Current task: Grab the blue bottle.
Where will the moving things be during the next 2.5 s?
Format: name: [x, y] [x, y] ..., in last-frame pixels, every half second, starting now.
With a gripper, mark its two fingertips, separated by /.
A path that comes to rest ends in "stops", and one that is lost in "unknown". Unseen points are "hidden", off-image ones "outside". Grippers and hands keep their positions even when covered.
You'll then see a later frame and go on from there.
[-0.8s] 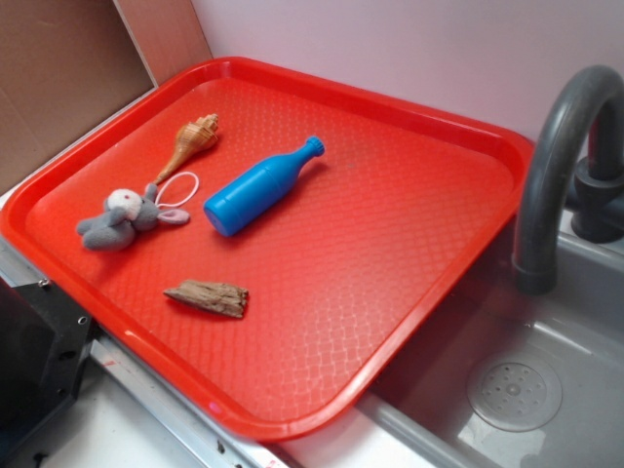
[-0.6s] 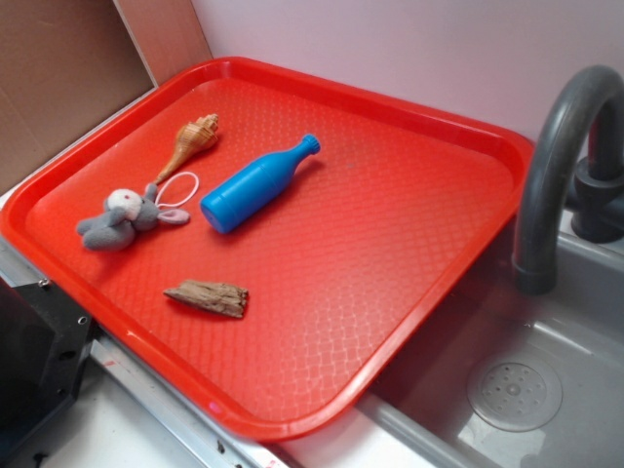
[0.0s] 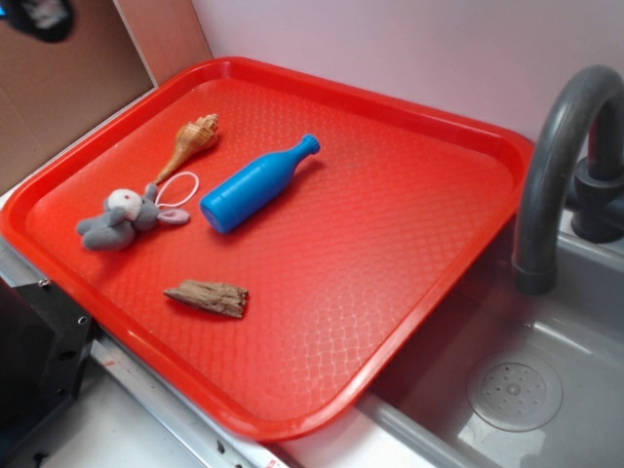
blue bottle: [257, 186] [257, 186] [257, 186] [252, 184] [246, 182] [242, 180]
robot's right gripper: [11, 16]/[58, 31] [133, 56]/[187, 69] [211, 117]/[263, 135] [242, 165]/[287, 188] [252, 175]/[287, 194] [253, 169]/[284, 187]

